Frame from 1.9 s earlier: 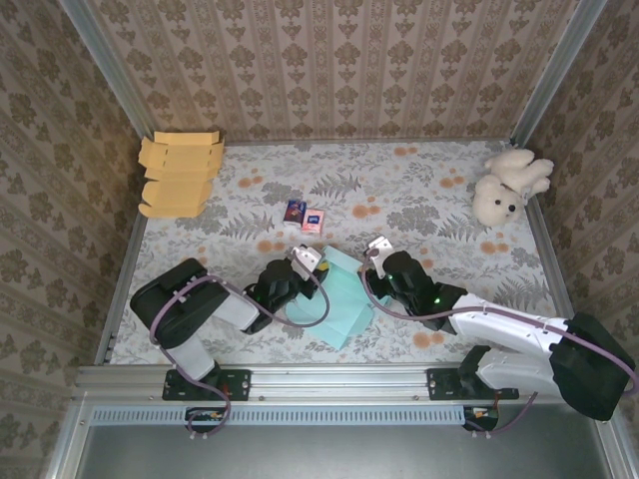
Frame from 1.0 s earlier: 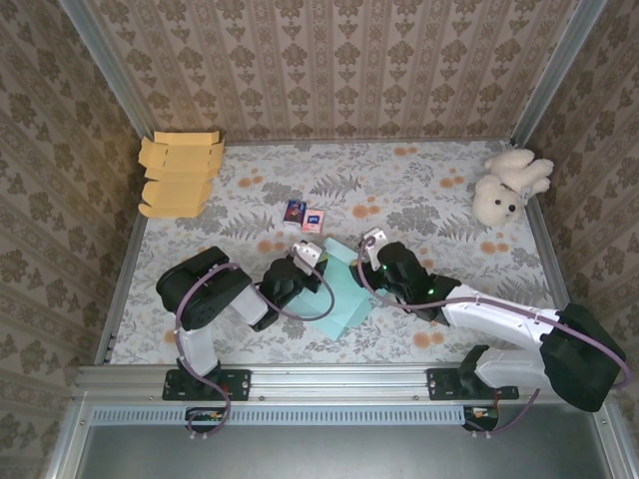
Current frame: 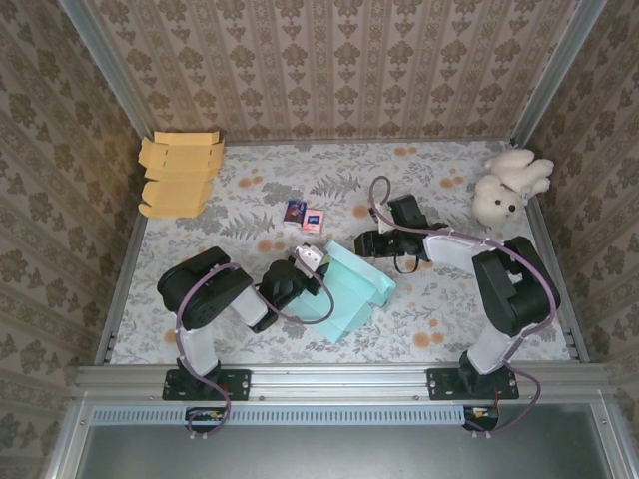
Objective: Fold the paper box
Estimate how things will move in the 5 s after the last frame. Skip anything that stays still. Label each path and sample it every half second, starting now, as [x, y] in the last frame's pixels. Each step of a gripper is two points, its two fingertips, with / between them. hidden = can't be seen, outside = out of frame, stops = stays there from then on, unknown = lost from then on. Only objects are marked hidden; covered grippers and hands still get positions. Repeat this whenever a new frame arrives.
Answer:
robot's right gripper: [356, 247]/[367, 247] [346, 260]/[356, 258] [339, 264]/[347, 261] [341, 260]/[350, 258] [340, 257]/[348, 255] [344, 257]/[354, 254] [371, 236]/[388, 234] [368, 260]/[384, 262] [371, 259]/[387, 264] [361, 258]/[378, 262] [361, 258]/[381, 261]

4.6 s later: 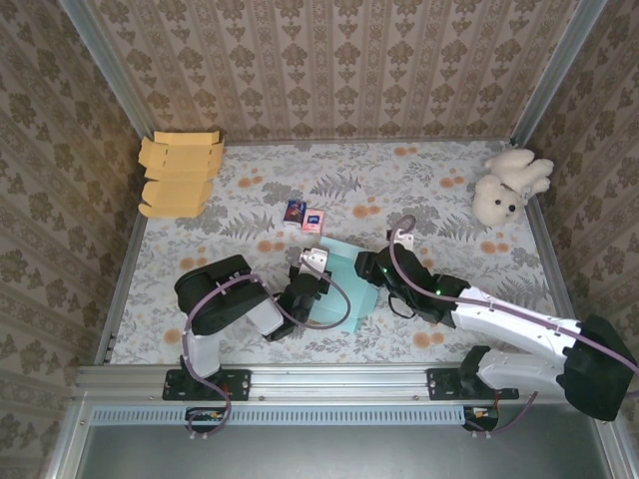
robot's right gripper: [361, 257]/[379, 261] [362, 257]/[382, 261] [364, 248]/[384, 252] [351, 251]/[370, 255] [357, 268]/[377, 271] [354, 270]/[384, 271] [359, 265]/[387, 266] [343, 269]/[368, 267] [338, 267]/[364, 265] [354, 266]/[381, 263] [404, 264]/[432, 267]

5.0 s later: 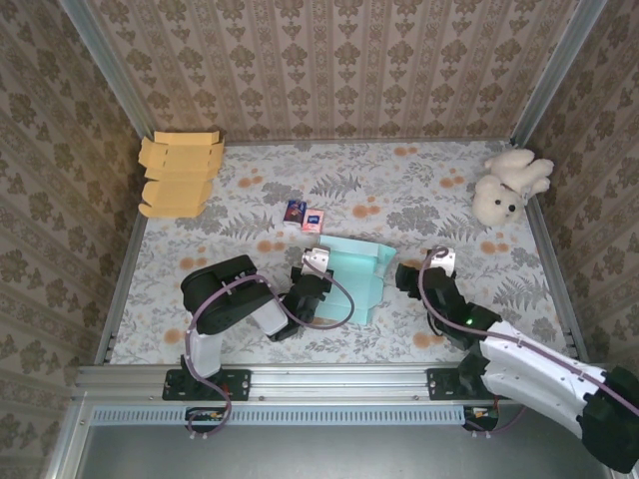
robot's right gripper: [405, 264]/[433, 268] [397, 262]/[425, 265] [387, 255]/[415, 258] [381, 259]/[408, 261] [375, 259]/[401, 261] [404, 260]/[429, 266] [396, 274]/[422, 277] [385, 268]/[403, 266] [378, 268]/[391, 266] [378, 265]/[389, 263] [369, 267]/[379, 265]

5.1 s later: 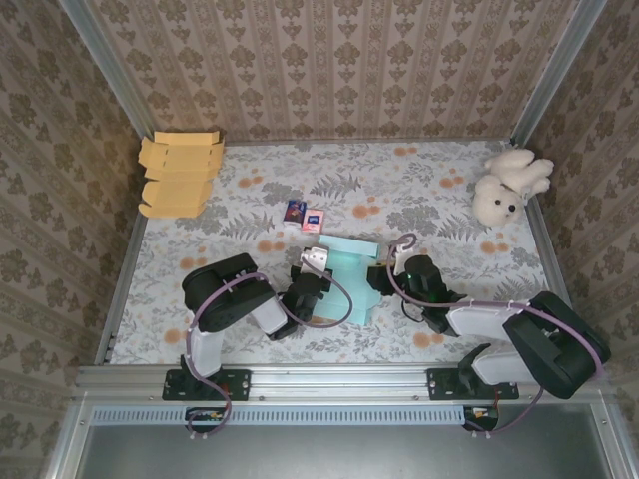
robot's left gripper: [319, 252]/[319, 252] [318, 252]/[319, 252] [317, 253]/[319, 254] [314, 252]/[315, 252] [312, 253]/[313, 253] [310, 253]/[311, 253] [309, 251]/[310, 251] [306, 252]/[307, 252] stops
robot's right gripper: [368, 268]/[377, 266] [364, 263]/[377, 260] [367, 253]/[378, 252] [368, 254]/[378, 253] [370, 251]/[382, 249] [358, 243]/[369, 239] [365, 238]/[368, 237] [360, 239]/[372, 238] [353, 246]/[370, 243] [363, 236]/[381, 232] [379, 235]/[399, 234]

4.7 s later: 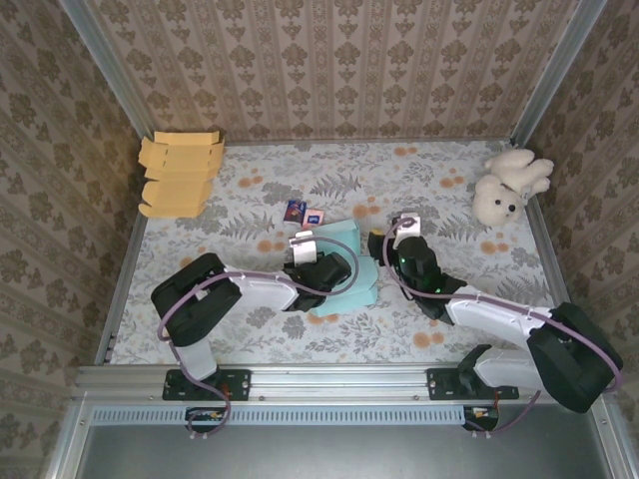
teal paper box: [338, 268] [337, 268] [336, 279] [336, 289] [338, 289] [330, 277] [329, 268] [337, 264] [343, 257] stops
robot's left gripper: [300, 252]/[301, 252] [301, 251]/[302, 251] [305, 253]/[306, 253] [322, 250]/[323, 250] [349, 247]/[349, 248] [363, 243]/[362, 245] [356, 254]/[356, 254] [365, 256]/[365, 257] [371, 253]/[364, 260] [374, 240]/[366, 249] [381, 220]/[377, 232]
robot's right gripper: [374, 231]/[393, 229] [375, 233]/[395, 233] [368, 230]/[388, 230] [410, 232]/[430, 235] [447, 248]/[470, 251] [456, 249]/[480, 254] [457, 249]/[481, 255] [456, 250]/[480, 256] stops

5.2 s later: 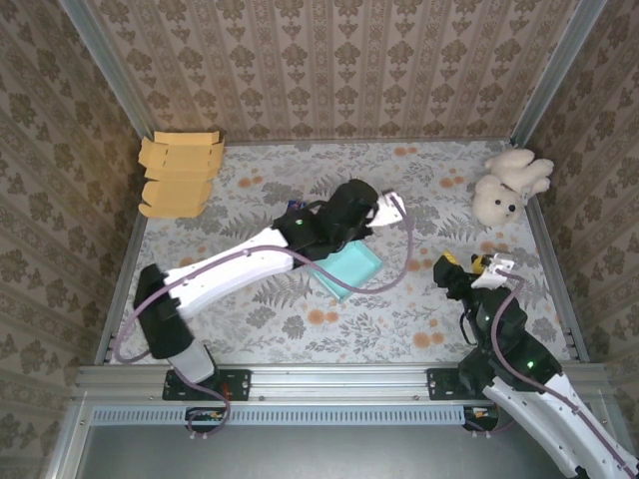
teal paper box: [344, 257] [344, 257] [344, 257] [346, 256] [349, 253] [353, 249] [356, 249] stops
robot's left gripper: [365, 194]/[370, 208] [269, 257]/[288, 261] [282, 285]/[298, 285] [300, 285]/[313, 283] [308, 271]/[320, 268] [304, 260]/[315, 257] [291, 260]/[304, 258] [289, 248]/[304, 251] [275, 239]/[290, 238] [293, 242]/[307, 240] [312, 243]/[325, 243]
robot's right gripper: [444, 252]/[472, 256] [406, 257]/[434, 255] [375, 246]/[400, 246] [363, 249]/[385, 250] [364, 262]/[385, 265] [363, 264]/[385, 266] [379, 264]/[403, 267] [410, 259]/[434, 265] [418, 236]/[443, 246] [401, 226]/[423, 235] [393, 228]/[413, 236]

